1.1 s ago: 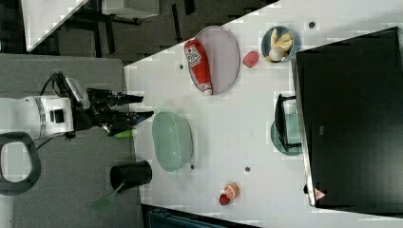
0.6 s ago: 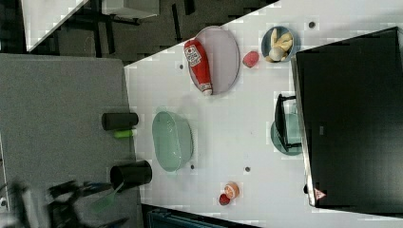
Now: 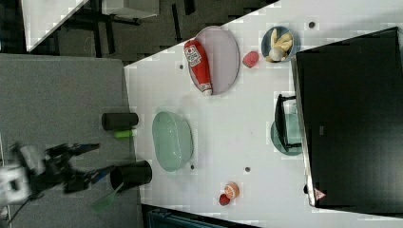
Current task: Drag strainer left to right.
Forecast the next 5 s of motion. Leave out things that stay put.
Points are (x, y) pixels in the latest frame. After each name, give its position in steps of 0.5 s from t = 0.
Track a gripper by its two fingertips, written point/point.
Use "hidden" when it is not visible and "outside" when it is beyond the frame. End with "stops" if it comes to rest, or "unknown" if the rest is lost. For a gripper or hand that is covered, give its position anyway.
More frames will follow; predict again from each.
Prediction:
green strainer: (173, 141) (173, 141) (173, 141) (173, 141) (173, 142) (176, 143) (184, 144) (195, 141) (205, 135) (216, 133) (228, 131)
robot gripper: (100, 145)/(115, 167) (124, 143)/(136, 163) (149, 140)/(156, 160) (173, 137)/(176, 158) (177, 132)/(181, 156) (180, 130)/(184, 156) (189, 131)/(193, 159) (200, 126)/(203, 155) (211, 119)/(213, 149) (225, 115)/(227, 145) (238, 112)/(241, 143)

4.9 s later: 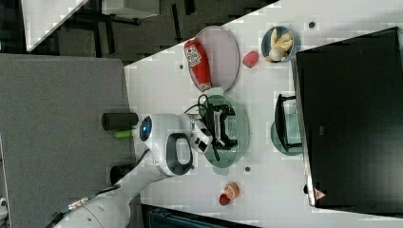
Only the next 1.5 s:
green strainer: (224, 131) (236, 131) (240, 132) (244, 133)
robot gripper: (235, 113)/(237, 143) (247, 112)/(249, 143) (246, 114)/(251, 142) (245, 115)/(254, 141)

